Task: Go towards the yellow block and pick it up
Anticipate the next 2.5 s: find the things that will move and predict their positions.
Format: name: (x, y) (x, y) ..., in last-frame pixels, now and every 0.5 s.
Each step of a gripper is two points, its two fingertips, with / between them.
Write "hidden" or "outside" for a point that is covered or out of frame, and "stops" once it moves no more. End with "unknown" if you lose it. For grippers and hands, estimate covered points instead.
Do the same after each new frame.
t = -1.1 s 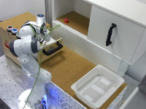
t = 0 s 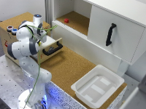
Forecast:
yellow block: (39, 44) (39, 44) (39, 44) (40, 45) (41, 44) (42, 44)
gripper: (42, 43)/(36, 39) (41, 43)/(36, 39) (42, 43)/(37, 39) (42, 43)/(40, 41) (43, 42)/(41, 41) (46, 42)/(44, 40)

